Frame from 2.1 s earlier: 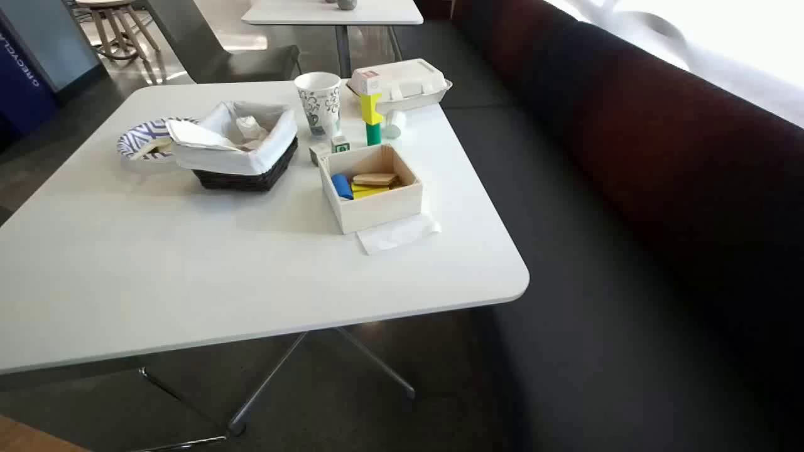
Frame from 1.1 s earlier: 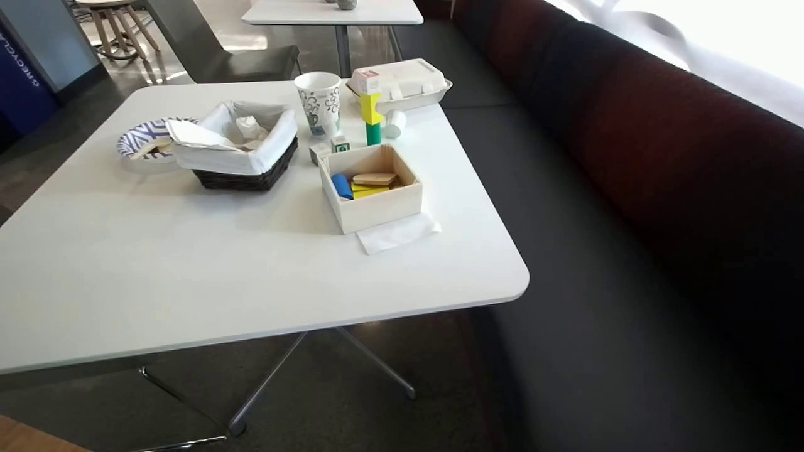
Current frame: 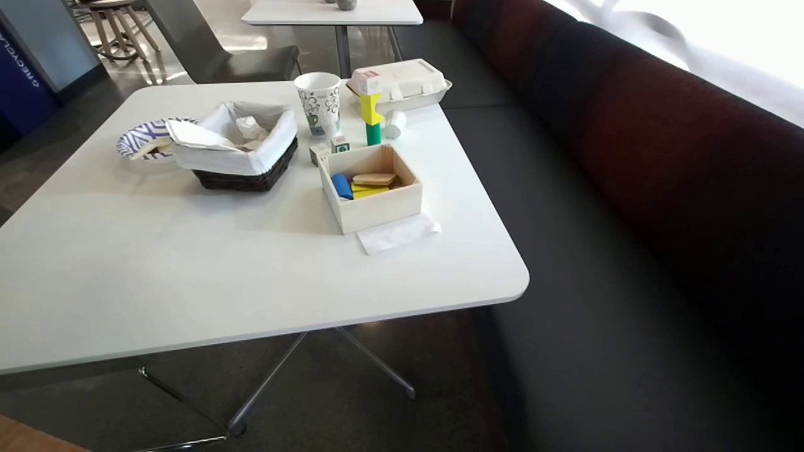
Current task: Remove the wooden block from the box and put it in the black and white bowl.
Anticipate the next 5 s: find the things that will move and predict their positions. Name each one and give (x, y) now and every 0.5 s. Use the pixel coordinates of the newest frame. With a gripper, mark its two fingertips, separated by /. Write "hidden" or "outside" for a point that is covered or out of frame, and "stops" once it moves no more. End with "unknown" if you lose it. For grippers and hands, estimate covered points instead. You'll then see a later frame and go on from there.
gripper: (98, 0)/outside (249, 48)/(224, 8) (305, 91)/(286, 47) (309, 85)/(289, 42) (338, 100)/(320, 56) (370, 128)/(358, 96) (382, 163)/(377, 142) (379, 181)/(378, 162) stops

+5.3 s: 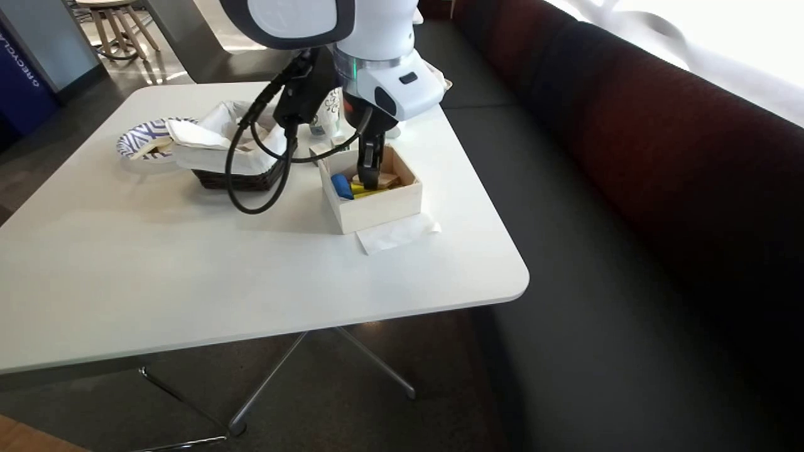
flat wooden block: (374, 181) (375, 180) (375, 180) (376, 179) (377, 173) (377, 166) (365, 147) (296, 108) (249, 88) (229, 87) (196, 80)
white paper napkin: (398, 234) (406, 230) (413, 226) (420, 222) (425, 218) stops
long yellow block: (373, 196) (379, 195) (384, 193) (390, 192) (394, 190) stops
gripper: (371, 190)/(373, 173) (371, 194)/(373, 174) (376, 189)/(377, 169) (382, 191)/(380, 167) (384, 180)/(382, 169) (386, 168)/(386, 165) (374, 153)/(373, 149) (300, 111)/(300, 107) (267, 94)/(266, 90) (252, 93)/(250, 89) (188, 87)/(185, 84)

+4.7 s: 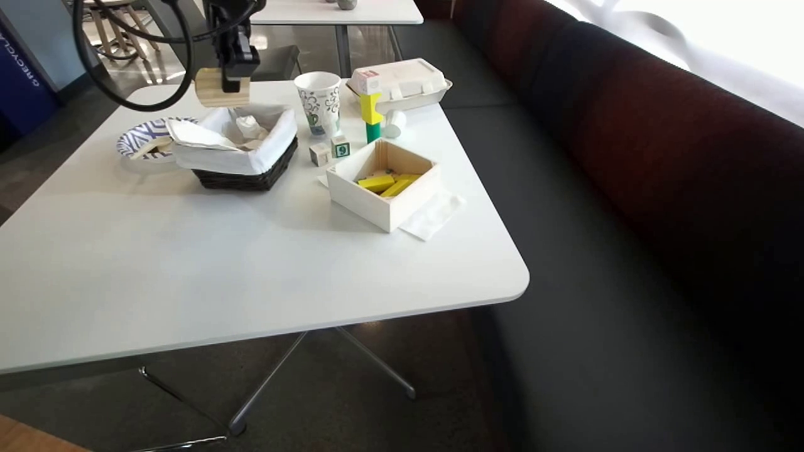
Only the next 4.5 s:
flat wooden block: (222, 87) (183, 77) (143, 68) (115, 69) (126, 83) (148, 107) (152, 125) (155, 133) (160, 139) (161, 139)
gripper: (231, 93)/(229, 90) (164, 79)/(160, 76) (136, 68)/(132, 65) (119, 73)/(115, 69) (139, 84)/(136, 81) (159, 107)/(155, 105) (157, 124)/(154, 121) (165, 131)/(145, 114) (166, 114)/(131, 89) (114, 14)/(86, 7)

